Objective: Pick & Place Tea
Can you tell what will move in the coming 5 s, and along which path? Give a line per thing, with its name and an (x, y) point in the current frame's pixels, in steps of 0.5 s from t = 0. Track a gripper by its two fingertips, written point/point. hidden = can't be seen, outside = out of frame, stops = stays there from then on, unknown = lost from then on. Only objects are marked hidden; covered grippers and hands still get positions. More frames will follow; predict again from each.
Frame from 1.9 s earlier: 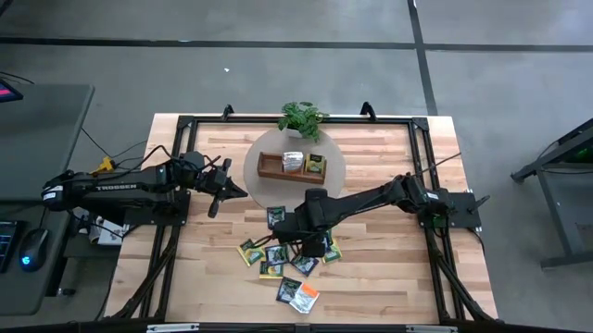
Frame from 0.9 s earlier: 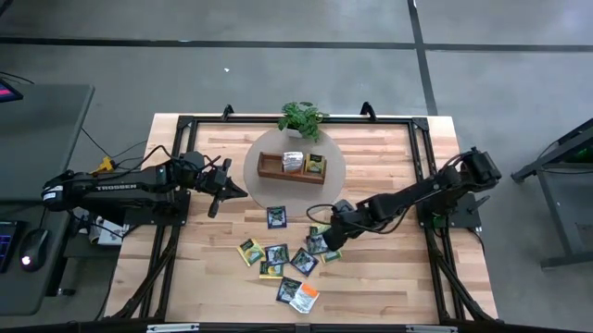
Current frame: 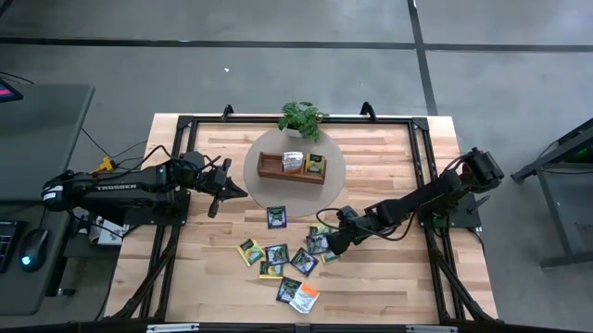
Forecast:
robot's right gripper: (332, 245)/(340, 240) (329, 246)/(337, 242) (324, 248)/(332, 244) (328, 247)/(333, 245) (329, 247)/(333, 245) (330, 247)/(333, 245) (330, 247)/(331, 247) (329, 246)/(329, 246) (324, 243)/(324, 243) stops

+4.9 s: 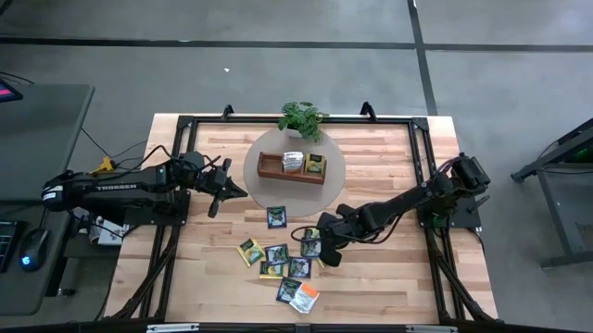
robot's left gripper: (248, 195)/(248, 195) (248, 193)/(248, 193) (244, 199)/(244, 199) (242, 219)/(242, 219) (267, 242)/(267, 242) (308, 263)/(308, 263) (326, 261)/(326, 261) (326, 259)/(326, 259) (318, 257)/(318, 257) (311, 260)/(311, 260) (311, 261)/(311, 261)
robot's right gripper: (324, 239)/(324, 239) (329, 242)/(329, 242) (327, 240)/(327, 240) (324, 235)/(324, 235) (334, 223)/(334, 223) (351, 224)/(351, 224) (357, 231)/(357, 231) (357, 231)/(357, 231) (343, 244)/(343, 244) (328, 244)/(334, 238) (324, 238)/(331, 231)

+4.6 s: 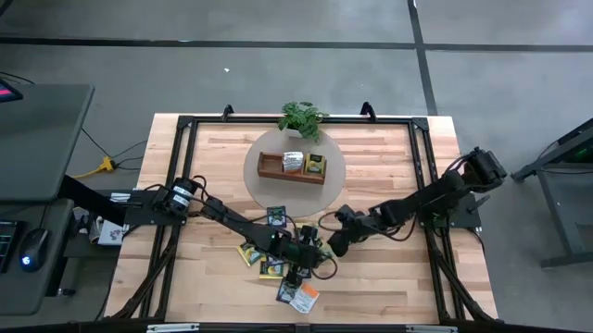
dark purple tea bag: (309, 245) (305, 242) (302, 239) (301, 239) (301, 239) (301, 238) (300, 238) (299, 237) (298, 236) (295, 233) (292, 232)
yellow tea bag: (311, 237) (308, 234) (305, 232) (305, 232) (305, 232) (305, 232) (305, 232) (305, 232) (305, 232) (306, 229) (305, 227)
yellow-green tea bag: (323, 253) (322, 252) (321, 252) (321, 252) (321, 252) (320, 251) (320, 251) (319, 251) (319, 250) (321, 248) (329, 234)
robot's left gripper: (311, 260)/(311, 260) (311, 261)/(311, 261) (311, 261)/(311, 261) (311, 261)/(311, 261) (311, 261)/(311, 261) (311, 261)/(311, 261) (311, 261)/(311, 261) (311, 261)/(311, 261) (309, 256)/(309, 256) (299, 250)/(299, 250) (290, 239)/(290, 239)
robot's right gripper: (327, 242)/(334, 236) (323, 240)/(330, 233) (318, 240)/(324, 234) (319, 239)/(323, 235) (319, 238)/(321, 236) (318, 241)/(321, 237) (314, 246)/(317, 243) (315, 245)/(317, 243) (316, 242)/(316, 242) (318, 243)/(318, 243) (326, 229)/(326, 229)

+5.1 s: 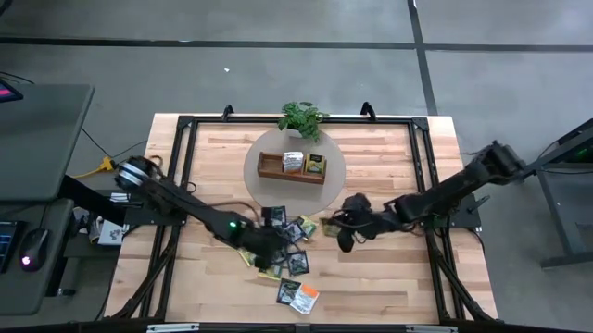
yellow-green tea bag: (331, 227) (318, 172) (317, 169) stops
robot's left gripper: (284, 237)/(284, 237) (271, 232)/(271, 232) (266, 235)/(266, 235) (266, 236)/(266, 236) (266, 235)/(266, 235) (267, 231)/(267, 231) (274, 231)/(274, 231) (288, 229)/(288, 229) (286, 236)/(286, 236) stops
robot's right gripper: (328, 220)/(328, 220) (318, 171)/(318, 171) (309, 159)/(309, 159) (312, 155)/(312, 155) (311, 158)/(315, 151) (309, 161)/(313, 154) (316, 191)/(316, 191) (310, 217)/(310, 217) (301, 225)/(301, 225) (302, 230)/(302, 230) (301, 232)/(301, 232)

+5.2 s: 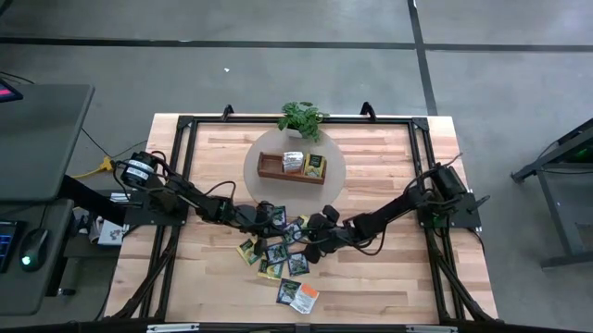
robot's left gripper: (284, 234)/(284, 234) (284, 234)/(284, 234) (284, 234)/(284, 234) (285, 222)/(285, 222) (285, 220)/(285, 220) (283, 216)/(285, 218) (284, 216)/(287, 218) (283, 217)/(286, 219) stops

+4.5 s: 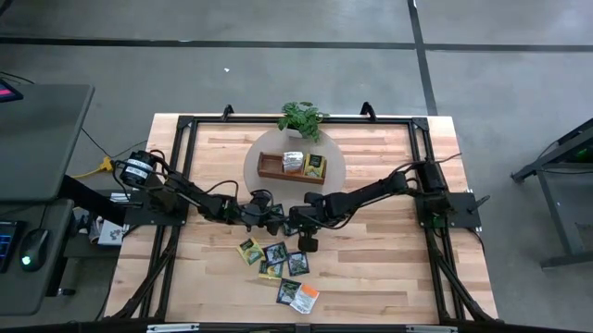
dark purple tea bag: (293, 225) (291, 224) (289, 224) (288, 224) (289, 224) (289, 224) (287, 223) (282, 219) (269, 192) (266, 171) (270, 166)
yellow tea bag: (309, 219) (309, 219) (309, 219) (309, 219) (309, 219) (309, 219) (309, 219) (312, 216) (319, 215) stops
robot's left gripper: (283, 217)/(286, 219) (279, 218)/(282, 220) (275, 217)/(278, 219) (272, 217)/(276, 219) (273, 217)/(277, 219) (277, 223)/(281, 225) (279, 223)/(279, 223) (278, 221)/(278, 221) (265, 197)/(265, 197) (256, 166)/(256, 166) (258, 158)/(258, 158)
robot's right gripper: (302, 226)/(302, 226) (300, 223)/(300, 223) (303, 225)/(303, 225) (304, 226)/(304, 226) (305, 227)/(305, 227) (302, 224)/(302, 224) (302, 224)/(302, 224) (303, 217)/(303, 217) (312, 230)/(312, 230) (314, 236)/(314, 236) (321, 235)/(321, 235)

